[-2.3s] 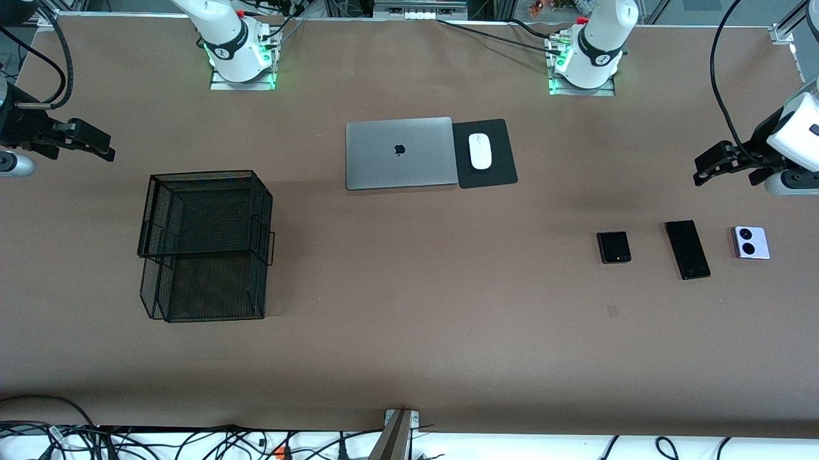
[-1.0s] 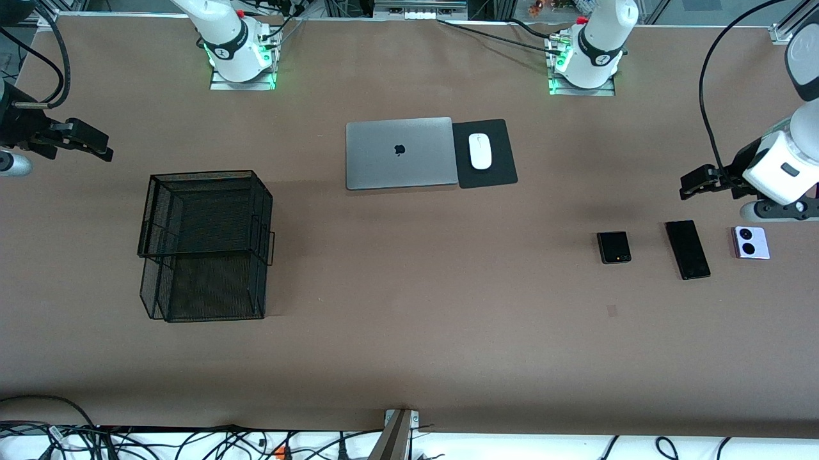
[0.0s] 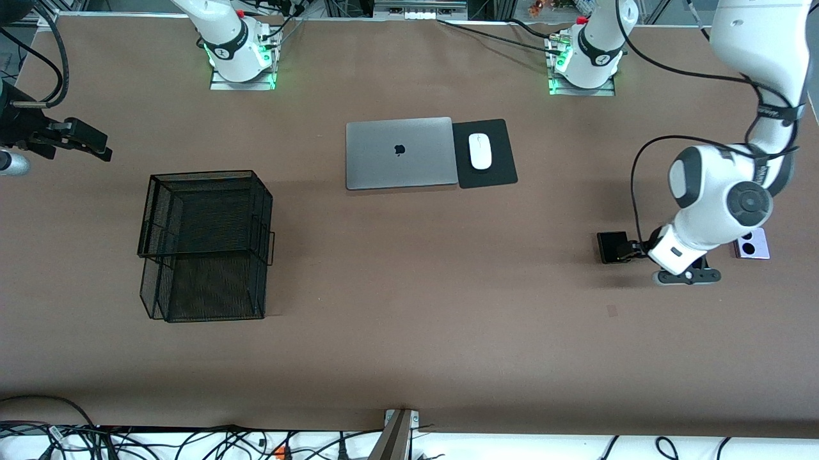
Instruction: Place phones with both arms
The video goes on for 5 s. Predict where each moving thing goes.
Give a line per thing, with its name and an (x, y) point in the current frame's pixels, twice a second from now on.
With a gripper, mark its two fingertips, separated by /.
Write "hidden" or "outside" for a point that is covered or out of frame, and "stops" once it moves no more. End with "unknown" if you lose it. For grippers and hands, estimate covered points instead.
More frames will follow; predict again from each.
small square black phone: (614, 247) (614, 247) (614, 247) (614, 247) (615, 253) (603, 261) (555, 262) (489, 253) hidden hidden hidden
robot's left gripper: (622, 258)/(658, 257) (602, 253)/(635, 252) (597, 248)/(630, 248) (595, 247)/(626, 247) (599, 252)/(625, 252) (608, 261)/(638, 262) (542, 261)/(572, 268) (443, 240)/(471, 245) (414, 238)/(440, 243) (415, 244)/(447, 249) (493, 263)/(529, 259)

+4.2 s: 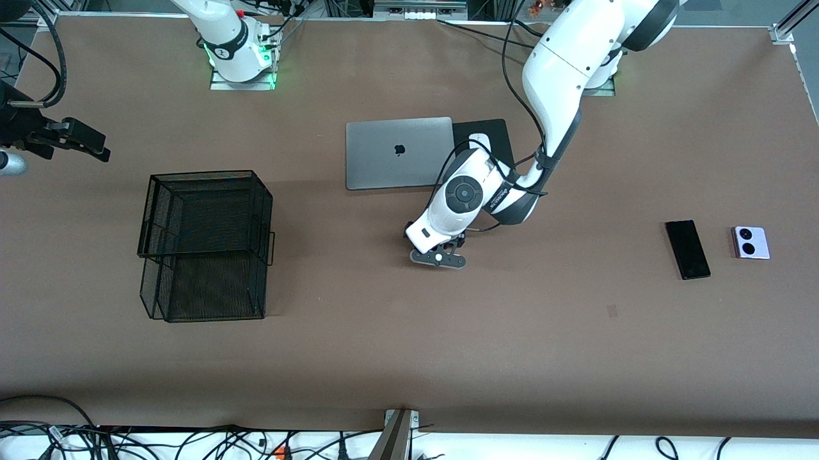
robot's left gripper: (413, 239)/(442, 244) (433, 250)/(467, 252) (531, 271)/(569, 264) (616, 271)/(659, 267) (681, 263)/(724, 257) (698, 262)/(736, 258) (680, 259)/(715, 255) (679, 258)/(713, 254) (674, 256)/(706, 252) stops
robot's right gripper: (54, 155)/(106, 158) (55, 155)/(107, 158) (94, 164)/(145, 165) (212, 191)/(259, 193) (333, 184)/(376, 191) (381, 200)/(419, 205) (399, 220)/(434, 223) (407, 233)/(441, 235) (412, 240)/(445, 243) stops

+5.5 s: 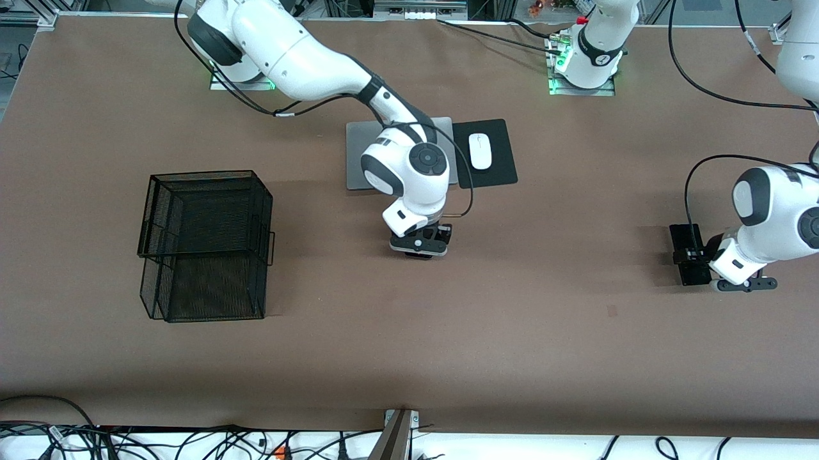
small square black phone: (421, 241) (406, 223) (306, 208) (201, 206) (170, 214) (171, 221) stops
long black smartphone: (690, 254) (681, 263) (580, 261) (475, 248) (416, 241) (404, 236) stops
robot's left gripper: (676, 260)/(704, 259) (665, 268)/(696, 269) (571, 266)/(600, 270) (452, 252)/(480, 254) (399, 245)/(425, 244) (390, 240)/(416, 240) (389, 245)/(420, 244) (437, 250)/(472, 247) (532, 258)/(573, 258) (643, 271)/(689, 272) (731, 256)/(776, 259)
robot's right gripper: (405, 243)/(433, 247) (386, 220)/(419, 225) (292, 217)/(329, 216) (181, 212)/(218, 208) (154, 218)/(186, 213) (158, 224)/(188, 221) (142, 228)/(180, 225) (126, 225)/(167, 222) (201, 219)/(243, 218) (319, 216)/(360, 214) (371, 216)/(409, 209)

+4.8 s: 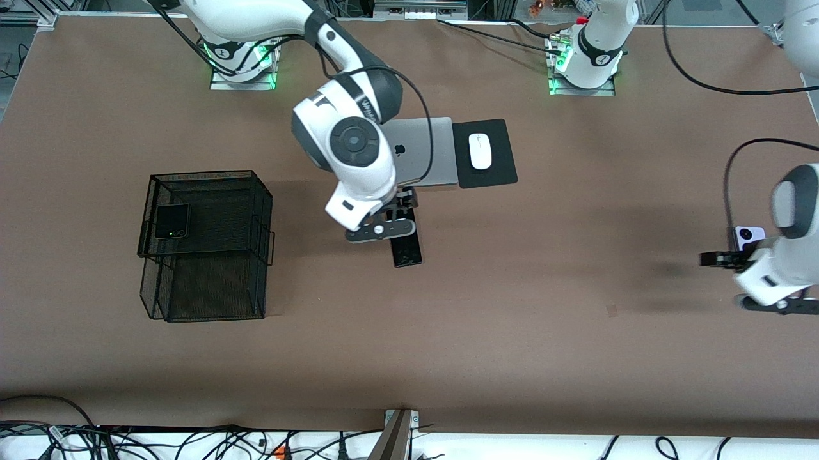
long black smartphone: (404, 236) (404, 236) (404, 236) (404, 236) (404, 236) (404, 237) (403, 238) (403, 234) (383, 223) (305, 212) (238, 210)
lilac flip phone: (751, 243) (751, 243) (751, 243) (751, 243) (751, 243) (751, 243) (752, 243) (754, 247) (756, 254) (718, 265) (624, 268)
robot's left gripper: (706, 261)/(752, 263) (753, 259)/(795, 265) (749, 253)/(787, 259) (734, 246)/(767, 249) (736, 245)/(768, 248) (737, 245)/(769, 247) (734, 246)/(765, 249) (737, 248)/(764, 250) (746, 257)/(777, 261) (700, 273)/(734, 276) (612, 277)/(644, 280)
robot's right gripper: (363, 216)/(402, 211) (379, 224)/(415, 215) (384, 234)/(417, 224) (387, 237)/(418, 226) (386, 238)/(418, 230) (389, 238)/(415, 233) (389, 239)/(414, 234) (383, 236)/(410, 232) (377, 216)/(408, 213) (290, 213)/(324, 211) (202, 207)/(236, 205)

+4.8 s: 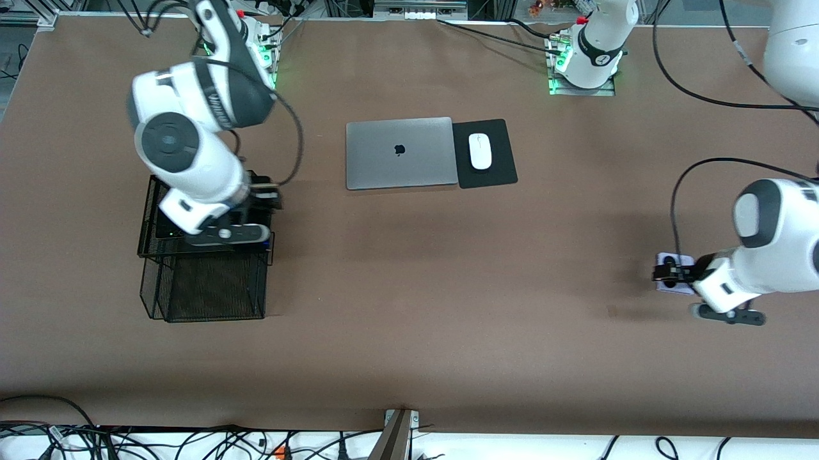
long black smartphone: (243, 210) (232, 210) (221, 211) stops
lilac flip phone: (676, 273) (566, 263) (465, 252) (430, 243) hidden hidden (422, 238) stops
robot's left gripper: (654, 277)/(686, 281) (539, 265)/(571, 268) (450, 257)/(480, 256) (411, 244)/(439, 245) (406, 247)/(438, 247) (474, 260)/(512, 258) (568, 265)/(612, 268) (648, 225)/(702, 231) (690, 170)/(745, 170) (695, 169)/(750, 171) (700, 182)/(755, 184)
robot's right gripper: (233, 212)/(269, 210) (190, 206)/(223, 204) (198, 209)/(229, 207) (203, 212)/(233, 210) (183, 212)/(222, 210) (160, 201)/(204, 199) (245, 193)/(289, 197) (341, 202)/(380, 210) (392, 199)/(429, 208) (403, 217)/(438, 220) (403, 233)/(436, 233)

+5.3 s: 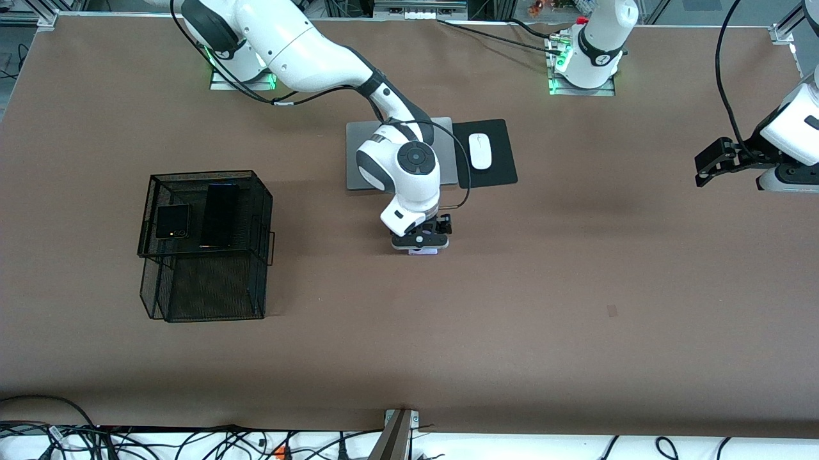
lilac flip phone: (422, 238) (422, 238) (422, 238) (421, 239) hidden hidden hidden hidden (189, 291) (193, 290) (196, 289)
robot's right gripper: (403, 239)/(437, 238) (402, 239)/(435, 239) (404, 241)/(435, 240) (404, 241)/(431, 241) (402, 227)/(434, 229) (347, 216)/(383, 216) (207, 244)/(247, 235) (147, 278)/(185, 267) (174, 292)/(207, 286) (177, 288)/(210, 285) (170, 290)/(208, 286)

